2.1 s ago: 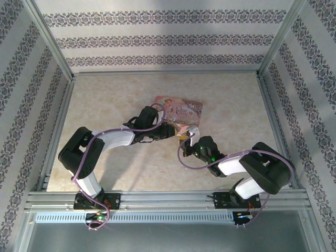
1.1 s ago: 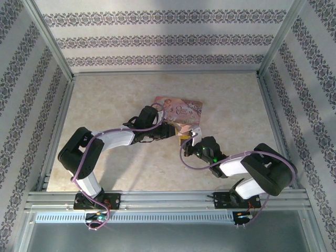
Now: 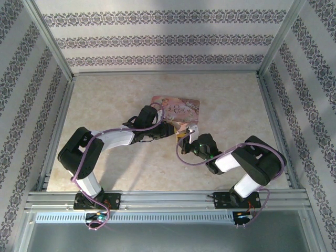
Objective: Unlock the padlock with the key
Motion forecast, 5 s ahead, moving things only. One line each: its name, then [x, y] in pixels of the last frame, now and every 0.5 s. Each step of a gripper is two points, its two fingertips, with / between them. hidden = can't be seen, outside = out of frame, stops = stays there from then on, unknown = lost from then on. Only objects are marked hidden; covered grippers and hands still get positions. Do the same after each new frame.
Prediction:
pink illustrated tin box: [174, 113] [173, 112] [172, 110] [171, 111] [170, 112] [169, 113] [166, 116] [165, 118] [166, 117] [168, 116] [168, 115]
robot's left gripper: [173, 133]/[175, 132] [173, 131]/[175, 130] [173, 133]/[175, 132] [171, 135]/[175, 134] [166, 131]/[172, 129] [154, 138]/[160, 134] [152, 140]/[155, 135] [153, 139]/[155, 134] [159, 141]/[160, 137] [163, 138]/[164, 135] [165, 138]/[166, 135]
robot's right gripper: [177, 136]/[177, 136] [176, 132]/[176, 132] [176, 135]/[176, 135] [175, 137]/[175, 137] [174, 138]/[174, 138] [173, 136]/[173, 136] [170, 139]/[170, 139] stops

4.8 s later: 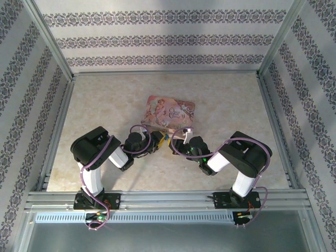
robot's right gripper: [169, 140]/[169, 140] [167, 139]/[167, 139] [167, 139]/[167, 139] [167, 138]/[167, 138] [171, 137]/[175, 136] [172, 145]/[178, 136] [169, 147]/[171, 139] [166, 144]/[167, 138] [166, 141]/[167, 138] stops

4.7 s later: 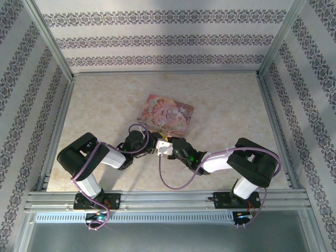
robot's left gripper: [163, 137]/[163, 136] [163, 137]/[163, 136] [163, 137]/[163, 136] [163, 138]/[164, 137] [163, 138]/[164, 138] [164, 139]/[164, 138] [163, 141]/[165, 138] [148, 139]/[154, 132] [124, 126]/[133, 118] [138, 110]/[145, 105] [139, 114]/[146, 111]
robot's right gripper: [166, 140]/[166, 140] [165, 140]/[165, 140] [165, 141]/[165, 141] [165, 142]/[165, 142] [165, 143]/[165, 143] [167, 142]/[172, 138] [179, 135]/[185, 131] [175, 128]/[189, 123] [182, 126]/[195, 126] [175, 124]/[188, 126] [173, 117]/[185, 119]

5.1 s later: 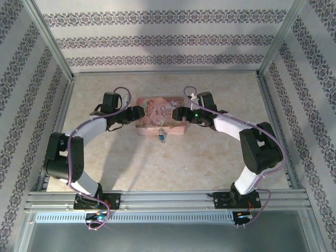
robot's left gripper: [138, 117]/[145, 114] [135, 123]/[143, 119] [128, 131]/[138, 125] [134, 131]/[142, 124] [135, 130]/[142, 124] [135, 130]/[142, 124] [135, 130]/[142, 124] [135, 131]/[142, 125] [135, 132]/[142, 126] stops
robot's right gripper: [172, 115]/[184, 117] [182, 112]/[194, 111] [173, 139]/[181, 137] [165, 141]/[171, 140] [163, 140]/[167, 139] [162, 140]/[165, 139] [161, 139]/[164, 138] [163, 137]/[165, 137] [166, 138]/[167, 138] [169, 138]/[170, 138] [170, 138]/[170, 138]

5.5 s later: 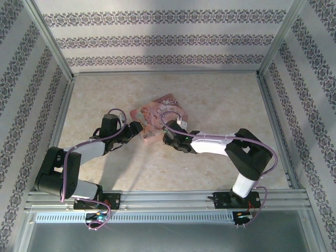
small blue padlock: [166, 137] [166, 137] [166, 137] [166, 137] [166, 137] [166, 137] [166, 137] [167, 136] [169, 135] [172, 132] [179, 128]
small metal key: [163, 142] [163, 141] [163, 141] [163, 141] [163, 141] [163, 141] [163, 141] [164, 141] [165, 139] [169, 135] [176, 132]
robot's left gripper: [135, 134]/[143, 128] [135, 134]/[143, 128] [135, 133]/[143, 128] [135, 133]/[143, 128] [135, 133]/[143, 128] [135, 133]/[143, 128] [135, 133]/[143, 128] [135, 133]/[143, 128] [135, 133]/[143, 128] [135, 133]/[143, 128] [127, 130]/[137, 124]
robot's right gripper: [167, 136]/[172, 138] [169, 134]/[177, 136] [177, 131]/[183, 131] [173, 137]/[177, 138] [170, 135]/[173, 136] [169, 135]/[171, 135] [167, 134]/[169, 135] [169, 134]/[169, 134] [171, 132]/[171, 132] [176, 129]/[176, 130] [182, 125]/[182, 125]

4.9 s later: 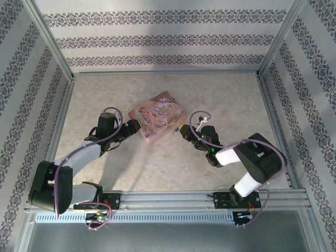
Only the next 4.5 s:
small blue padlock: [177, 129] [187, 130] [197, 145] [201, 157] [197, 162] [192, 163] [190, 163] stops
small metal key: [174, 132] [185, 134] [196, 150] [201, 163] [197, 168] [193, 169] stops
robot's left gripper: [130, 132]/[140, 126] [110, 124]/[125, 118] [99, 125]/[116, 118] [97, 125]/[115, 119] [98, 127]/[115, 121] [98, 127]/[115, 120] [98, 128]/[115, 121] [98, 128]/[115, 121] [97, 127]/[114, 120] [94, 125]/[111, 118]
robot's right gripper: [180, 127]/[180, 127] [188, 125]/[189, 125] [197, 141]/[197, 141] [202, 154]/[202, 154] [197, 159]/[197, 159] [190, 160]/[190, 160] [188, 160]/[188, 160] [185, 159]/[189, 158] [192, 138]/[200, 138] [210, 118]/[227, 118]

